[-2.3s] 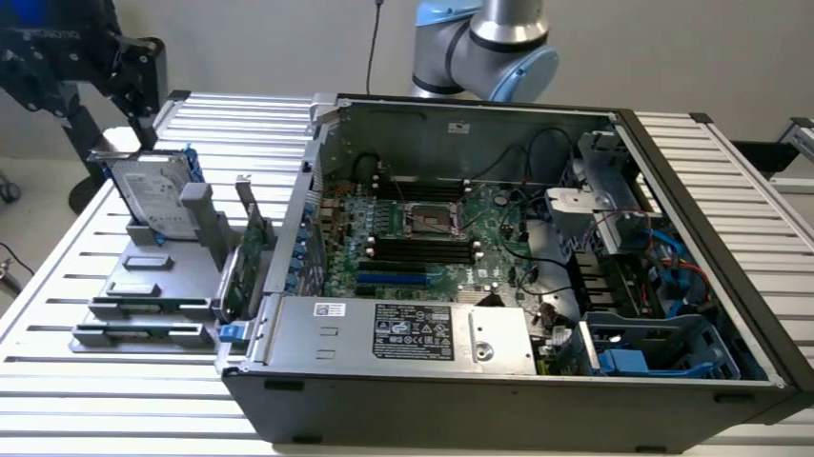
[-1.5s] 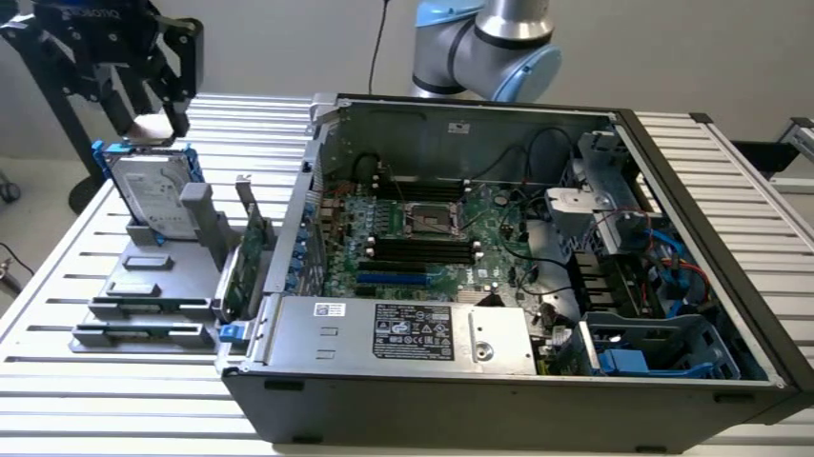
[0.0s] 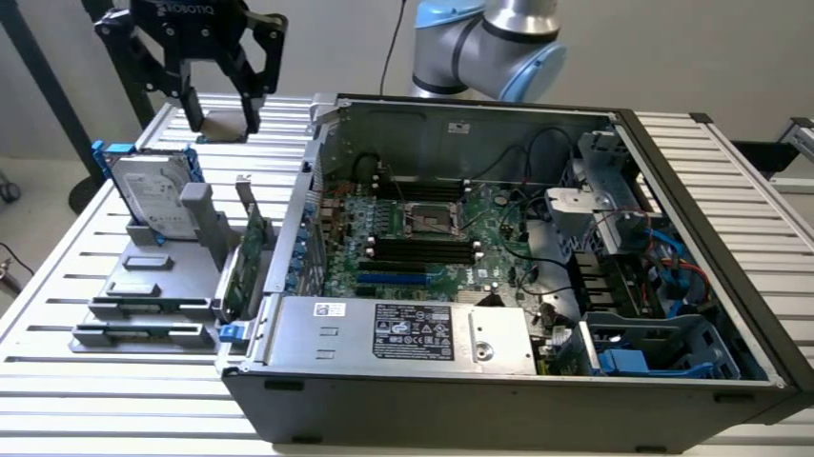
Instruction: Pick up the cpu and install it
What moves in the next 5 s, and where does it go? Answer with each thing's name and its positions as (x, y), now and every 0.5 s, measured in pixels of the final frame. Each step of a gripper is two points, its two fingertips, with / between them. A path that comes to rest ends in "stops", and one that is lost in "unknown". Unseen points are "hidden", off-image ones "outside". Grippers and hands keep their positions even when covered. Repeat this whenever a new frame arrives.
square silver CPU: (225, 126) (250, 125) (275, 123) (300, 122) (325, 121) (346, 119) (366, 118) (385, 116) (404, 114) (422, 115) (438, 118)
gripper: (253, 127)/(205, 126) (278, 126)/(230, 126) (302, 126)/(255, 126) (326, 126)/(279, 125) (350, 124)/(304, 123) (373, 121)/(328, 120) (394, 118)/(350, 118) (411, 117)/(369, 116) (427, 116)/(387, 116) (443, 117)/(404, 116) (459, 121)/(422, 120)

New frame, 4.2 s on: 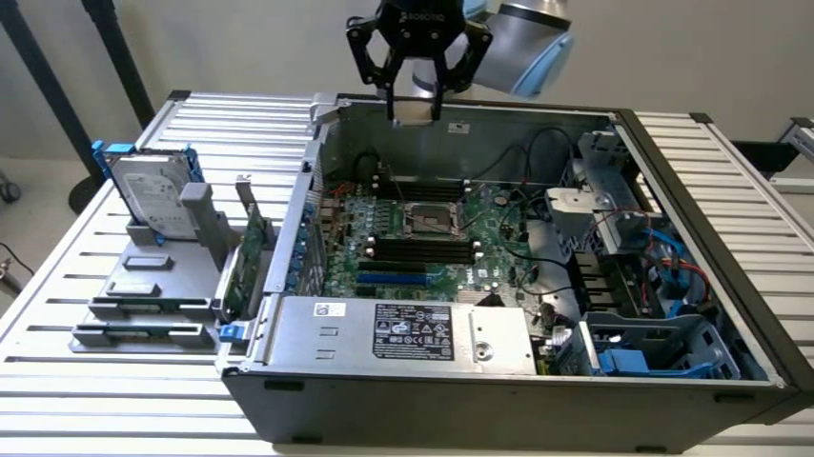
square silver CPU: (412, 113) (428, 116) (444, 119) (447, 124) (447, 131) (447, 137) (446, 143) (444, 149) (443, 154) (441, 159) (441, 161)
gripper: (433, 116)/(394, 115) (450, 118)/(412, 117) (464, 123)/(427, 122) (467, 130)/(431, 129) (466, 136)/(430, 135) (466, 143)/(430, 141) (465, 149)/(429, 147) (463, 155)/(428, 152) (462, 160)/(427, 157) (459, 165)/(425, 163) (458, 168)/(424, 166)

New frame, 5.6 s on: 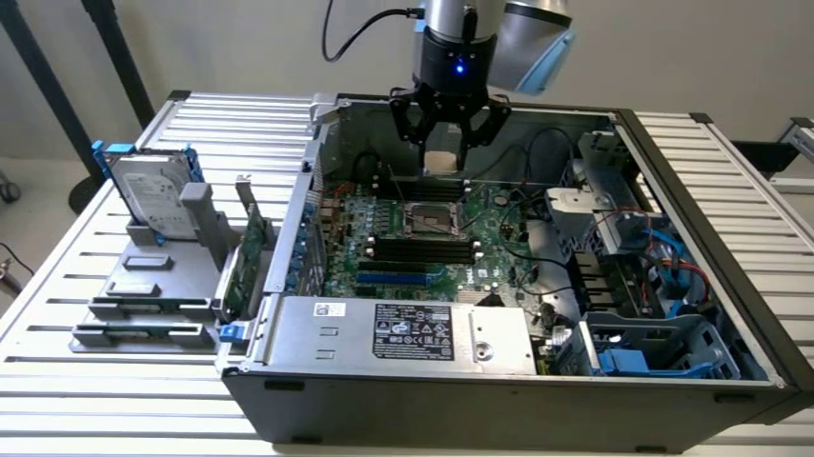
gripper: (458, 168)/(424, 166) (458, 168)/(424, 166) (458, 169)/(424, 166) (458, 170)/(424, 166) (458, 172)/(425, 166) (458, 173)/(425, 166) (458, 175)/(426, 166) (458, 177)/(427, 167) (457, 180)/(427, 168) (457, 183)/(428, 169) (456, 186)/(429, 171)

